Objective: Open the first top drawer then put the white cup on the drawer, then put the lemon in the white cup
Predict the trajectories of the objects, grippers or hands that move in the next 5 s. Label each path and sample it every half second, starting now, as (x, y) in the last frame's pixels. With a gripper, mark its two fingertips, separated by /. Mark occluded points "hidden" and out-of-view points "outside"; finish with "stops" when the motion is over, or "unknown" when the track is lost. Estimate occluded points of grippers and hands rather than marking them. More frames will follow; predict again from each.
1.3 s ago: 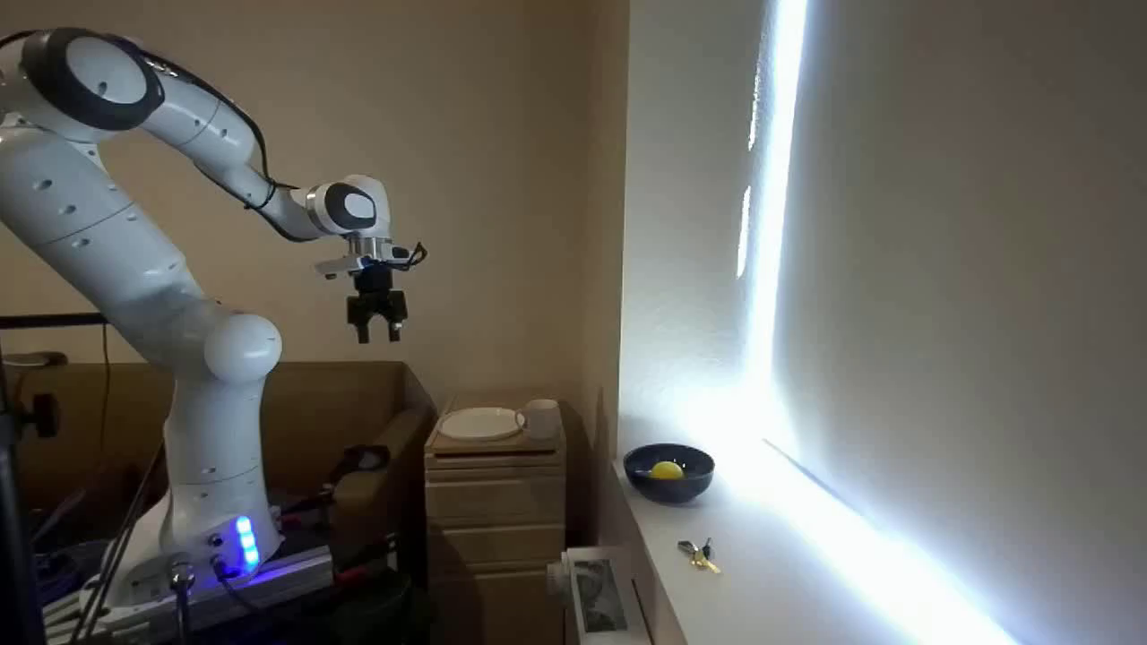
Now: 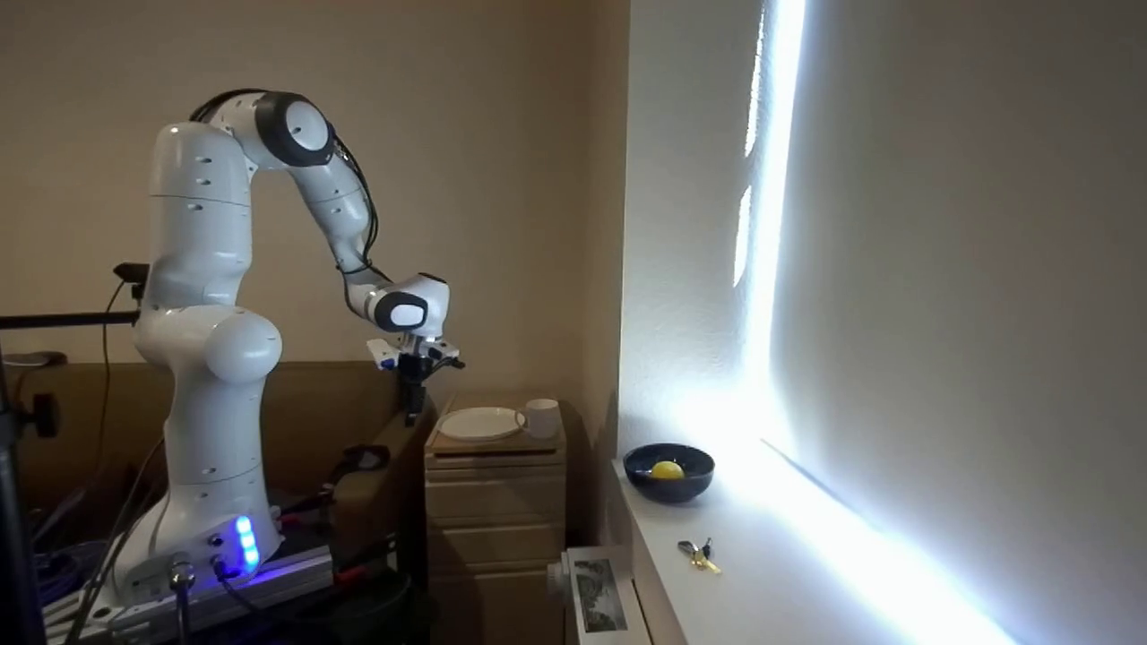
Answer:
gripper: (411, 425)/(403, 410) (426, 425)/(424, 407) (486, 443)/(489, 422) (487, 453)/(493, 431) (486, 464)/(492, 442) (501, 477)/(507, 455) (510, 478)/(516, 455) stops

